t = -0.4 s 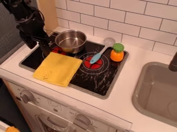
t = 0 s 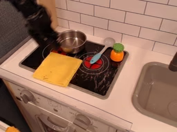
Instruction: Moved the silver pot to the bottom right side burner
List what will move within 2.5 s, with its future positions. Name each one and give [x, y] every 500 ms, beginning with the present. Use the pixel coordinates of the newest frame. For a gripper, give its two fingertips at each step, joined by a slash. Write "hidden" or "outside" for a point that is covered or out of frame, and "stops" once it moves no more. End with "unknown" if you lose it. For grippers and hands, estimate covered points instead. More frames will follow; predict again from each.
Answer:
silver pot: [71, 42] [71, 42] [71, 42] [70, 42] [72, 51] [80, 71]
black robot gripper: [42, 46]/[57, 51] [61, 44]/[76, 49] [73, 46]/[85, 50] [77, 48]/[84, 51] [82, 58]/[86, 59] [89, 82]/[93, 84]

